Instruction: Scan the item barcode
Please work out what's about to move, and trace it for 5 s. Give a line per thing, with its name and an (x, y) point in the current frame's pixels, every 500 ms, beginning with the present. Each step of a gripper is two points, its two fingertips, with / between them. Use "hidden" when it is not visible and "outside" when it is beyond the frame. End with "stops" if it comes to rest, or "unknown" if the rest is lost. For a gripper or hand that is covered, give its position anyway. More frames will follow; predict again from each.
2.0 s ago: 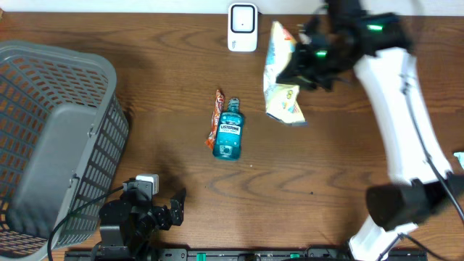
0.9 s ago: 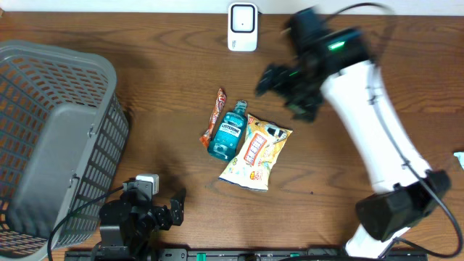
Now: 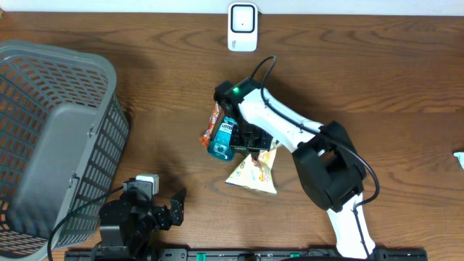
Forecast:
yellow and white snack bag: (256, 155) (258, 159) (246, 149) (249, 146) (259, 130) (263, 94) (250, 43) (243, 18) (272, 39) (371, 66) (431, 83)
robot's right gripper: (254, 160)/(254, 160) (251, 157)/(251, 157) (241, 142)/(241, 142) (246, 137)/(246, 137) (253, 132)/(253, 132) (265, 94)/(265, 94) (261, 26)/(261, 26) outside (262, 15)/(262, 15) (393, 52)/(393, 52) outside

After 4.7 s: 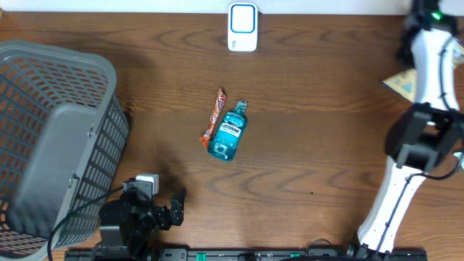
yellow and white snack bag: (424, 74) (436, 89) (447, 104) (454, 113) stops
blue Listerine mouthwash bottle: (228, 133) (228, 133) (228, 133) (228, 133) (228, 133) (232, 133) (239, 133) (249, 128) (262, 121) (265, 118) (259, 119)
robot's right gripper: (433, 69)/(433, 69) outside (404, 19)/(438, 46) (247, 90)/(279, 97) (219, 126)/(248, 122) (220, 136)/(244, 129) (231, 143)/(250, 137) (249, 134)/(254, 132) (265, 123)/(271, 122) (265, 123)/(270, 121) (257, 122)/(261, 118)

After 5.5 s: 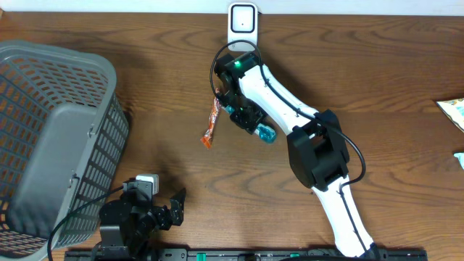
blue Listerine mouthwash bottle: (251, 123) (250, 122) (250, 122) (249, 122) (249, 122) (249, 121) (249, 120) (249, 118) (249, 129) (248, 142) (253, 144)
robot's right gripper: (252, 132)/(260, 123) (248, 132)/(262, 118) (250, 126)/(278, 105) (252, 122)/(283, 104) (265, 130)/(298, 112) (247, 145)/(272, 126) (250, 137)/(271, 121) (259, 136)/(264, 132) (263, 135)/(269, 130) (255, 165)/(258, 159) (261, 164)/(266, 159)

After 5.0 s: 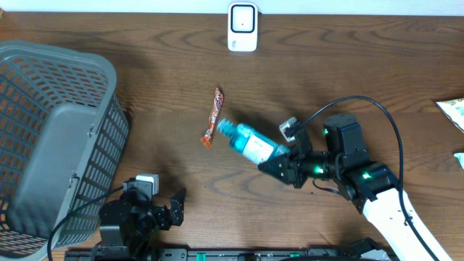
blue Listerine mouthwash bottle: (253, 144) (256, 93) (246, 39) (243, 16) (252, 8) (307, 25) (393, 54) hidden (452, 94) stops
robot's right gripper: (261, 164)/(266, 159) (260, 110)/(267, 104) (248, 50)/(256, 43) (249, 22)/(255, 14) (251, 15)/(253, 7) (267, 25)/(267, 17) (400, 64)/(407, 57) (429, 89)/outside (312, 27)/(343, 27) (202, 104)/(233, 100) (209, 122)/(229, 118)

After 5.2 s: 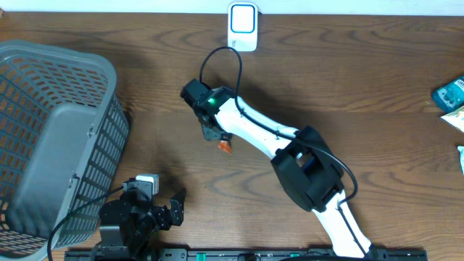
red-orange candy bar: (215, 123) (243, 110) (242, 119) (243, 94) (248, 52) (255, 17) (257, 16) (257, 19) (274, 34) (384, 70) (423, 100)
robot's right gripper: (225, 129)/(225, 129) (245, 124)/(245, 124) (242, 131)/(242, 131) (244, 132)/(244, 132) (254, 51)/(254, 51) (262, 21)/(262, 21) (263, 23)/(263, 23) (260, 20)/(261, 20) (274, 30)/(274, 30) (410, 79)/(410, 79) (403, 74)/(441, 82)

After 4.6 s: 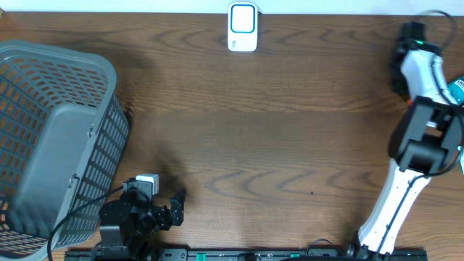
red-orange candy bar: (410, 78) (423, 101) stops
robot's left gripper: (151, 186)/(184, 191) (151, 186)/(184, 191) (151, 186)/(184, 191) (151, 186)/(184, 191) (151, 186)/(184, 191) (151, 186)/(184, 191) (151, 186)/(184, 191) (151, 186)/(184, 191) (148, 180)/(182, 185) (138, 145)/(175, 153) (132, 146)/(170, 151)
robot's right gripper: (422, 90)/(427, 89) (409, 53)/(449, 63) outside outside (417, 180)/outside (376, 140)/(418, 149) (357, 142)/(394, 150) (355, 144)/(391, 152) stops

